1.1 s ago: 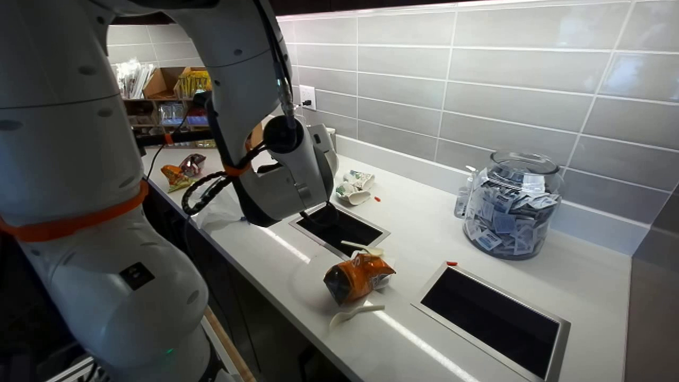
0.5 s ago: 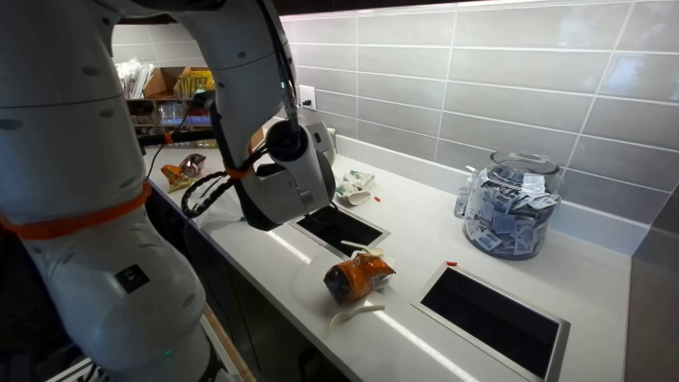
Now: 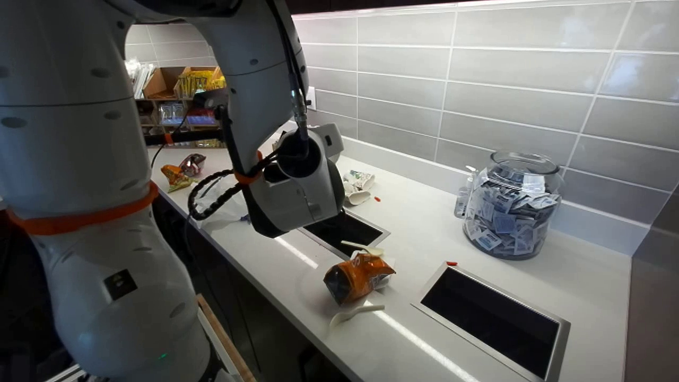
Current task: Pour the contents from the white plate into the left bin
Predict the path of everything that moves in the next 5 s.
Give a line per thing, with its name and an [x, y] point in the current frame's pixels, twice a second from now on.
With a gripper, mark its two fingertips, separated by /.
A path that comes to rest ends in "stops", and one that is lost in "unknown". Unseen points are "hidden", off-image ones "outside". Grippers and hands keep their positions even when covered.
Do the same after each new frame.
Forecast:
white paper plate: hidden hidden hidden [321, 185] [319, 203] [317, 216] [314, 225] [311, 234] [308, 243] [305, 249] [302, 253]
gripper: [304, 146]/[302, 145] [303, 151]/[302, 151] [303, 164]/[302, 163] [302, 181]/[301, 181] [301, 198]/[300, 198] [299, 208]/[299, 208] [297, 214]/[296, 214] [296, 221]/[295, 220] [296, 229]/[295, 229] [293, 234]/[293, 233] [292, 236]/[291, 236]

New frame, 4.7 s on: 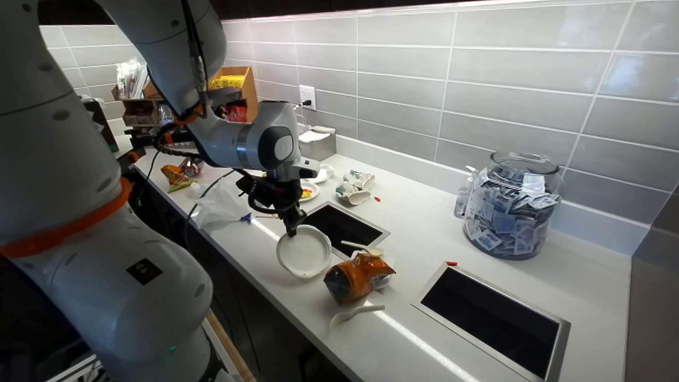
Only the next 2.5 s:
gripper: [293, 235]/[292, 235] [291, 238]/[290, 237] [296, 239]/[286, 231] [305, 228]/[287, 217] [315, 214]/[292, 203] [323, 202]/[299, 193]

